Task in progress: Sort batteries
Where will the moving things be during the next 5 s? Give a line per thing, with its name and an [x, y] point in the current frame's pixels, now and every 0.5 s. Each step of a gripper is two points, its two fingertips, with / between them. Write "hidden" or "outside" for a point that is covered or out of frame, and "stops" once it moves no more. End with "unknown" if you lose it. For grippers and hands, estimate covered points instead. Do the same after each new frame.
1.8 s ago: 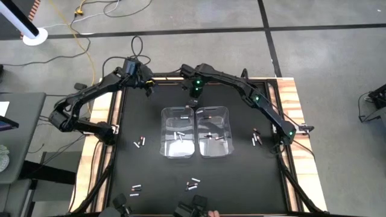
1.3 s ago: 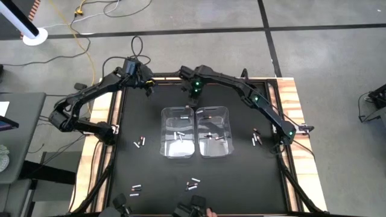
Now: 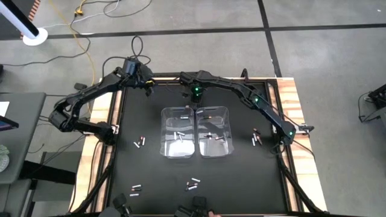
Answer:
robot's left gripper: [156, 81]/[158, 83] [156, 81]/[158, 83] [156, 81]/[158, 83] [156, 81]/[158, 83] [156, 81]/[158, 83] [156, 81]/[158, 85] [157, 83]/[161, 88] [162, 77]/[165, 83] [182, 72]/[184, 79] [195, 88]/[195, 95] [196, 98]/[194, 104]
robot's right gripper: [195, 102]/[195, 100] [195, 102]/[195, 100] [196, 102]/[197, 100] [200, 99]/[200, 99] [197, 97]/[198, 96] [201, 92]/[202, 91] [206, 94]/[206, 93] [214, 93]/[215, 92] [222, 98]/[223, 97] [229, 103]/[230, 102] [231, 102]/[232, 101]

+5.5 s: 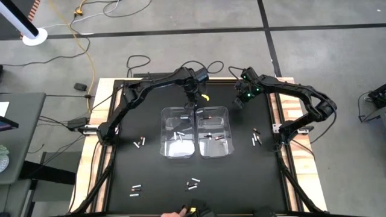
clear plastic bin with white batteries: [177, 132] [177, 130] [176, 127] [176, 128] [175, 127] [175, 126] [175, 126] [175, 126] [175, 126] [175, 126] [171, 125]
robot's left gripper: [197, 98]/[195, 104] [196, 100]/[195, 106] [194, 101]/[193, 107] [195, 95]/[194, 102] [192, 88]/[193, 95] [182, 75]/[185, 81] [169, 85]/[175, 88] [162, 87]/[169, 90] [153, 99]/[161, 101] [157, 120]/[165, 119] [157, 131]/[165, 130]
robot's right gripper: [231, 103]/[232, 101] [231, 103]/[232, 102] [231, 103]/[232, 101] [231, 102]/[232, 101] [231, 102]/[232, 101] [231, 103]/[232, 102] [231, 102]/[232, 101] [233, 100]/[234, 99] [241, 104]/[243, 103] stops

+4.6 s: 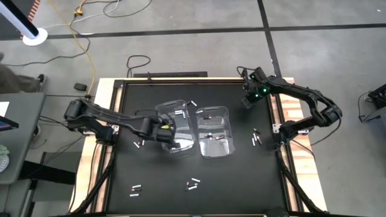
clear plastic bin with white batteries: [175, 126] [170, 124] [165, 123] [163, 110] [164, 98] [167, 95] stops
robot's left gripper: [158, 124]/[166, 123] [158, 131]/[164, 131] [154, 130]/[154, 130] [146, 111]/[146, 111] [152, 91]/[152, 91] [154, 92]/[154, 92] [154, 93]/[155, 93] [152, 90]/[156, 91] [147, 85]/[151, 87] [149, 84]/[153, 86] [150, 77]/[154, 78]
robot's right gripper: [241, 102]/[243, 101] [241, 102]/[242, 101] [241, 102]/[242, 101] [239, 103]/[240, 102] [236, 104]/[237, 103] [235, 103]/[237, 102] [236, 104]/[237, 103] [235, 106]/[236, 105] [233, 106]/[235, 105] [231, 103]/[233, 102] [227, 102]/[229, 102]

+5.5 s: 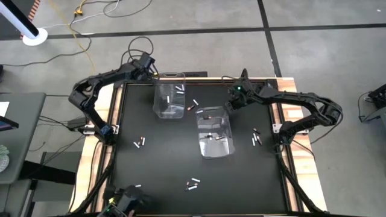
clear plastic bin with black batteries: [215, 132] [212, 143] stops
robot's left gripper: [144, 75]/[148, 76] [140, 68]/[144, 69] [139, 66]/[143, 68] [153, 75]/[156, 77] [163, 93]/[166, 95] [154, 92]/[157, 95] [148, 92]/[151, 94] [147, 92]/[150, 95] [145, 88]/[149, 91] stops
robot's right gripper: [222, 108]/[223, 107] [220, 118]/[221, 117] [219, 89]/[220, 88] [211, 80]/[212, 79] [203, 85]/[204, 84] [195, 92]/[196, 90] [191, 95]/[193, 91] [191, 96]/[195, 91] [194, 93]/[198, 90] [198, 101]/[202, 98] [195, 100]/[199, 98]

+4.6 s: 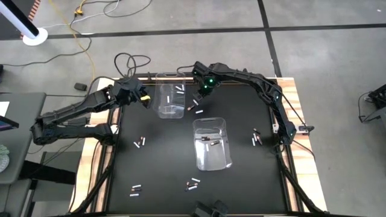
robot's right gripper: [198, 99]/[202, 97] [194, 102]/[198, 100] [194, 100]/[198, 100] [193, 107]/[197, 107] [197, 103]/[201, 101] [212, 100]/[216, 98] [216, 105]/[220, 103] [212, 98]/[216, 96] [207, 94]/[211, 91] stops

